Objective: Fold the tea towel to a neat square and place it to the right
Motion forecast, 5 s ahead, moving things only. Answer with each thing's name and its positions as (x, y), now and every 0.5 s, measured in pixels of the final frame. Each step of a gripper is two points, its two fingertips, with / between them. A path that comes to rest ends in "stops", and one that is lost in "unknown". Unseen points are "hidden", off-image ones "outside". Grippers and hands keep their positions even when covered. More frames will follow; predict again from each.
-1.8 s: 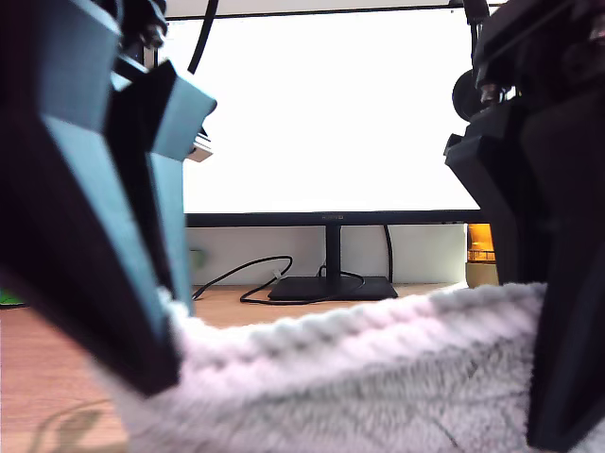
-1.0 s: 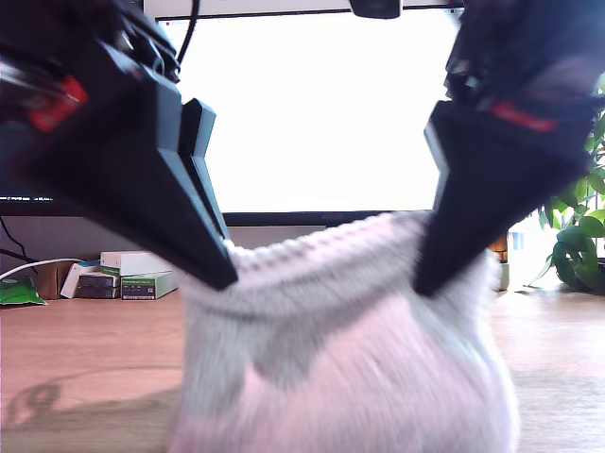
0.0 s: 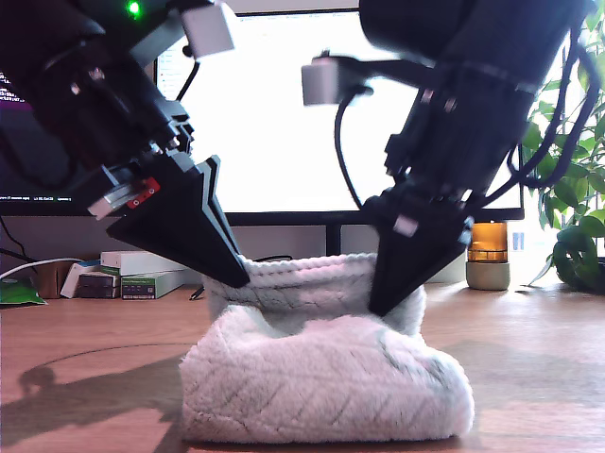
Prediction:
light grey tea towel: (325, 358) (325, 362) (325, 367) (324, 369) stops
left gripper: (243, 283)/(248, 271) (246, 298)/(251, 286) (245, 309)/(250, 297) (241, 310)/(247, 296) (236, 285)/(243, 273) (224, 231)/(230, 221) (213, 176)/(218, 169) (194, 179)/(199, 172) (188, 229)/(192, 219) (216, 279)/(220, 269) (227, 342)/(230, 333)
right gripper: (376, 312)/(380, 295) (377, 322)/(380, 305) (381, 338)/(383, 321) (386, 355)/(388, 337) (378, 336)/(379, 319) (359, 288)/(359, 275) (340, 241)/(339, 231) (345, 195)/(344, 188) (365, 186)/(363, 182) (375, 217)/(372, 210) (378, 217)/(374, 210)

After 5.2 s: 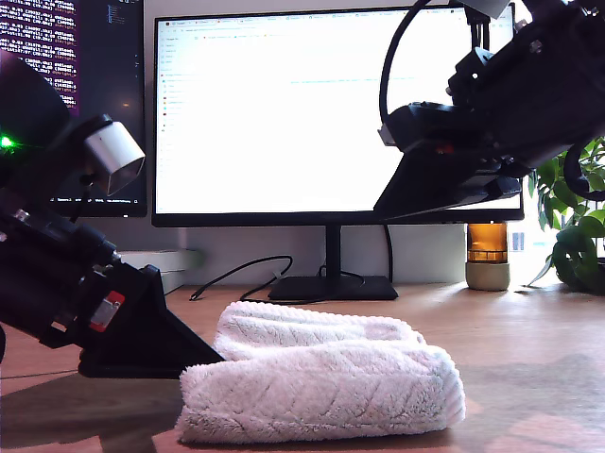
light grey tea towel: (321, 373) (322, 373) (323, 374) (330, 371) (364, 357) (457, 347) (553, 344) (602, 347) stops
left gripper: (228, 374)/(231, 365) (226, 346)/(228, 337) (216, 222)/(219, 213) (195, 184)/(199, 175) (186, 190)/(190, 181) (164, 205)/(168, 196) (148, 215)/(152, 207) (149, 215)/(152, 206) (152, 213)/(155, 204) (154, 210)/(160, 200) (167, 174)/(173, 162)
right gripper: (378, 217)/(374, 210) (365, 236)/(360, 227) (322, 312)/(318, 299) (280, 328)/(281, 311) (330, 352)/(337, 335) (433, 347)/(435, 332) (541, 342)/(537, 328) (601, 343)/(596, 329) (603, 334)/(603, 321) (603, 278)/(603, 269) (603, 196)/(603, 189)

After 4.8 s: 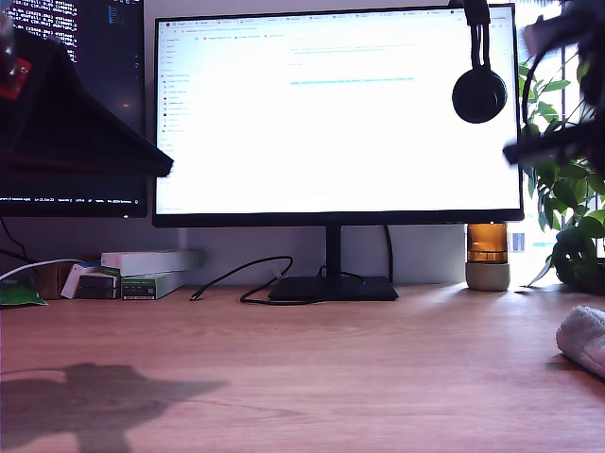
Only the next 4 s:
left gripper: (166, 173)/(172, 161) (169, 175)/(175, 163) (171, 171)/(177, 158) (146, 158)/(153, 147) outside outside outside outside outside

